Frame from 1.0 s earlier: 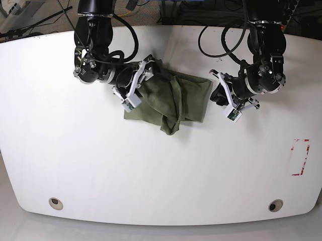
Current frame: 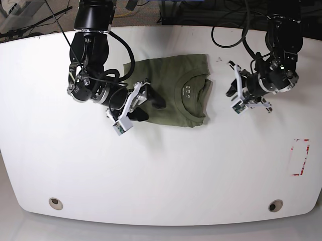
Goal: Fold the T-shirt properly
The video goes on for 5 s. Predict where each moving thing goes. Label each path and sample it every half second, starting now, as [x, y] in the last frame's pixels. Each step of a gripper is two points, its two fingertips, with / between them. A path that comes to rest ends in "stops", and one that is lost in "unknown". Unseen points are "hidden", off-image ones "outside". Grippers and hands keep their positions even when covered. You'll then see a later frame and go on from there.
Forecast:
olive green T-shirt: [169, 90] [166, 91] [167, 99] [169, 98] [191, 96] [212, 95] [211, 95] [215, 94] [254, 90] [294, 87] [310, 85]
robot's left gripper: [234, 102]/[230, 98] [196, 93]/[193, 89] [202, 107]/[199, 102] [212, 114]/[209, 109] [221, 105]/[218, 101] [219, 111]/[210, 102] [215, 116]/[198, 108] [210, 105]/[193, 97] [278, 104]/[263, 97] [320, 92]/[307, 85] [298, 120]/[282, 113]
robot's right gripper: [166, 106]/[150, 117] [139, 118]/[136, 119] [133, 114]/[130, 115] [122, 113]/[119, 114] [155, 82]/[152, 85] [190, 71]/[188, 74] [173, 79]/[170, 82] [174, 81]/[172, 84] [167, 86]/[164, 89] [163, 88]/[160, 91] [135, 112]/[131, 115]

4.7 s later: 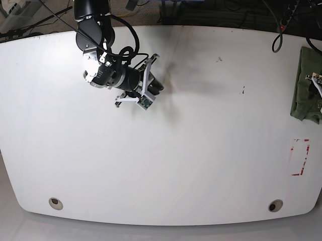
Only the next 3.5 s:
robot's left gripper: outside/[310, 99] [286, 126]/[269, 122] [249, 100]/[230, 96] [244, 45]/[225, 39] outside outside outside [237, 5]/[223, 5]
robot's right gripper: [158, 91]/[155, 94] [114, 120]/[111, 121] [96, 85]/[93, 86] [86, 38]/[83, 38] outside outside outside [116, 7]/[113, 8]

